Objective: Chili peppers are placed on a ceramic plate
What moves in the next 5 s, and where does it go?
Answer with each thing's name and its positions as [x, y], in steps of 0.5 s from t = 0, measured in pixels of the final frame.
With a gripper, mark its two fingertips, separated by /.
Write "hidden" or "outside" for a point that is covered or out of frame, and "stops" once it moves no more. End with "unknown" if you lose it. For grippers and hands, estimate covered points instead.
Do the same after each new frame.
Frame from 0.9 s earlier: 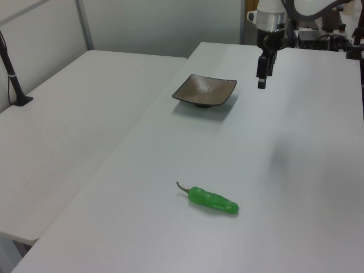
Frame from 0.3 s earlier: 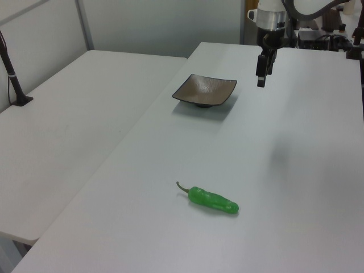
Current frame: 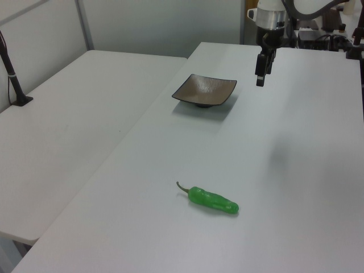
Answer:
green chili pepper: [211, 200] [211, 200] [211, 200] [211, 200] [211, 200] [211, 200] [210, 201] [207, 200] [211, 181] [219, 143] [223, 98]
gripper: [267, 74]/[260, 86] [263, 83]/[257, 94] [246, 103]/[238, 115] [227, 127]/[215, 138] [213, 157]/[199, 168] [212, 186]/[199, 199] [211, 196]/[200, 208] [207, 201]/[202, 207] [209, 181]/[205, 189] [217, 142]/[215, 149] [222, 97]/[221, 103]

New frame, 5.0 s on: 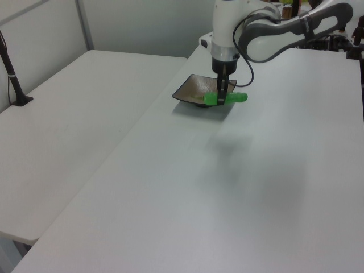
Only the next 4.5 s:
green chili pepper: [223, 98] [224, 81] [213, 79] [206, 87] [205, 94] stops
gripper: [221, 97]/[221, 104] [224, 79]/[223, 85] [211, 78]/[208, 82] [208, 75]/[201, 83] [210, 72]/[201, 81] [236, 67]/[229, 76] [254, 64]/[244, 73] [272, 62]/[264, 72] [274, 64]/[267, 75] [275, 63]/[268, 74]

